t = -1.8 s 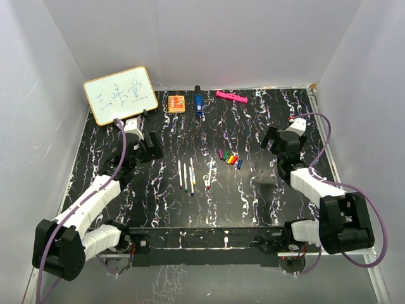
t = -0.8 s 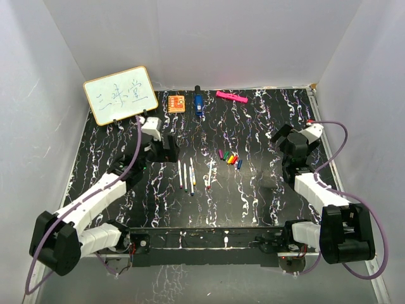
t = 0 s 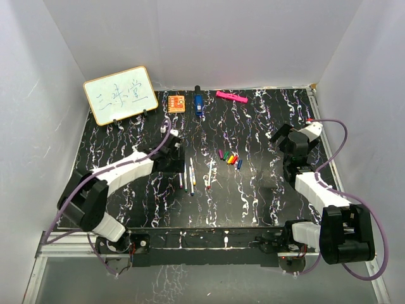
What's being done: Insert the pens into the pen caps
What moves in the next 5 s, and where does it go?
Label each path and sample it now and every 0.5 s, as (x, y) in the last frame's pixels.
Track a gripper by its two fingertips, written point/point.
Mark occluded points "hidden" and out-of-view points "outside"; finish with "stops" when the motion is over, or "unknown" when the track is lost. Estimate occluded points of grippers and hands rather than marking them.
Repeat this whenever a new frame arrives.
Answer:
white pen with purple end: (180, 174) (180, 174) (180, 174) (179, 174) (177, 175) (173, 173) (170, 172) (168, 171) stops
robot's left gripper: (167, 168)/(181, 169) (170, 170)/(182, 170) (169, 172)/(179, 173) (172, 174)/(182, 175) (170, 177)/(179, 178) (168, 178)/(176, 179) (167, 170)/(175, 172) (167, 171)/(174, 172) (165, 171)/(171, 172) stops

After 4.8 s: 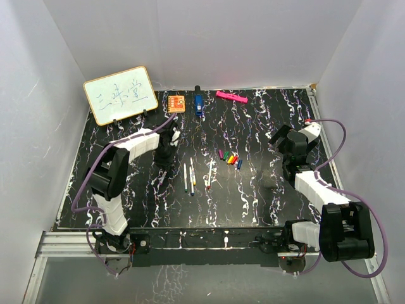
white pen with purple end: (165, 172) (165, 172) (163, 173) (162, 166) (168, 161) (172, 160) (172, 160) (172, 160) (173, 160) (173, 160) (181, 163)
robot's left gripper: (166, 172)/(167, 172) (167, 171)/(168, 171) (165, 171)/(166, 172) (163, 162)/(165, 162) (169, 160)/(170, 160) (173, 158)/(174, 158) (173, 158)/(174, 158) (174, 158)/(175, 158) (174, 159)/(175, 159) (174, 159)/(175, 159) (180, 160)/(181, 160)
robot's right gripper: (277, 134)/(296, 145) (274, 133)/(291, 142) (254, 133)/(268, 136) (231, 137)/(242, 137) (220, 144)/(229, 143) (214, 148)/(222, 147) (217, 151)/(225, 149) (218, 151)/(224, 150) (217, 153)/(223, 152) (218, 152)/(220, 152) (213, 138)/(215, 138)

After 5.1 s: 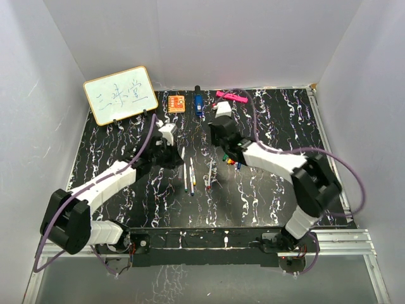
white pen with purple end: (182, 163) (198, 164) (212, 163) (215, 162) (216, 162) (216, 162) (216, 161) (214, 160) (213, 159) (211, 158) (209, 157)
purple pen cap: hidden hidden (218, 132) (217, 133) (217, 134) (216, 134) (215, 136) (214, 137) (212, 139) (208, 140) (206, 140)
robot's left gripper: (183, 162)/(184, 162) (202, 162)/(203, 162) (214, 160)/(215, 161) (218, 162)/(218, 162) (218, 161)/(218, 161) (218, 160)/(218, 161) (217, 159)/(218, 160) (216, 158)/(217, 159) (215, 157)/(215, 157) (211, 154)/(212, 154) (209, 151)/(210, 152)
robot's right gripper: (213, 134)/(215, 134) (220, 130)/(221, 129) (218, 130)/(220, 130) (218, 130)/(219, 130) (218, 131)/(219, 131) (217, 132)/(218, 132) (216, 134)/(217, 133) (215, 135)/(216, 134) (212, 138)/(213, 138) (208, 139)/(209, 138) (206, 138)/(207, 137)

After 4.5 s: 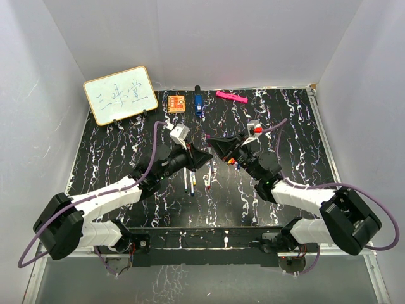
white pen with purple end: (211, 158) (209, 157) (208, 156) (207, 155) (206, 155) (204, 153) (192, 150) (177, 148) (171, 142) (168, 140) (166, 139)
purple pen cap: (208, 140) (206, 140) (204, 139) (204, 139) (204, 139) (203, 137) (191, 134) (176, 133) (170, 128) stops
robot's left gripper: (211, 154)/(212, 154) (209, 151)/(210, 152) (207, 152)/(208, 152) (207, 150)/(208, 151) (206, 150)/(207, 151) (205, 149)/(206, 150) (191, 147)/(192, 147) (173, 147)/(174, 147) (170, 139)/(171, 139) (168, 137)/(169, 136) (164, 139)/(170, 138)
robot's right gripper: (208, 139)/(209, 138) (206, 138)/(207, 137) (204, 140)/(205, 139) (204, 139)/(205, 138) (203, 140)/(204, 139) (202, 138)/(203, 136) (202, 126)/(211, 121) (214, 113)/(234, 111) (218, 113)/(238, 114) (221, 118)/(242, 120) (221, 120)/(241, 122)

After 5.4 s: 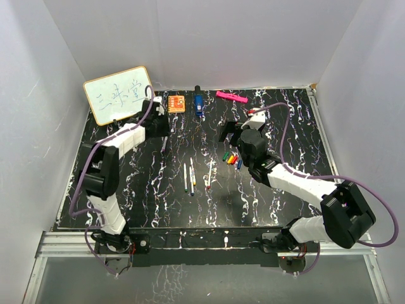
white pen with green end: (185, 177) (185, 177) (185, 177) (185, 177) (183, 178) (181, 179) (180, 178) (179, 178) (175, 176) (165, 165) (164, 162)
robot's left gripper: (163, 133)/(170, 133) (178, 158)/(185, 158) (180, 170)/(187, 171) (182, 175)/(188, 176) (181, 178)/(185, 178) (177, 179)/(181, 180) (179, 180)/(182, 180) (180, 180)/(181, 180) (173, 178)/(174, 179) (165, 166)/(166, 167) (162, 163)/(163, 164)
robot's right gripper: (222, 126)/(243, 128) (223, 131)/(243, 133) (224, 134)/(243, 136) (224, 134)/(243, 137) (224, 134)/(242, 137) (224, 134)/(242, 137) (224, 134)/(242, 137) (225, 139)/(240, 141) (225, 146)/(235, 148) (225, 152)/(233, 153) (222, 153)/(229, 154)

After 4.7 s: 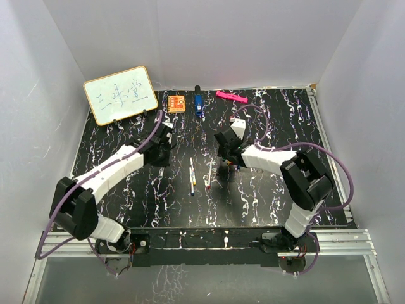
white pen with green end: (164, 163) (163, 162) (164, 161) (165, 161) (169, 158) (181, 159) (197, 163) (209, 161) (212, 160) stops
green pen cap: (226, 156) hidden hidden hidden hidden hidden hidden (222, 130) (220, 130) (218, 131) (215, 134)
robot's left gripper: (164, 164)/(165, 164) (161, 163)/(162, 163) (161, 162)/(162, 162) (163, 161)/(164, 161) (166, 161)/(167, 161) (179, 160)/(180, 160) (200, 166)/(200, 166) (210, 164)/(211, 165) (214, 163)/(214, 163) stops
robot's right gripper: (223, 151)/(231, 153) (222, 153)/(229, 154) (222, 153)/(227, 154) (223, 154)/(228, 155) (223, 154)/(226, 154) (225, 139)/(227, 140) (223, 132)/(225, 132) (223, 129)/(224, 129) (220, 128)/(221, 127) (218, 129)/(219, 129) (216, 132)/(217, 132)

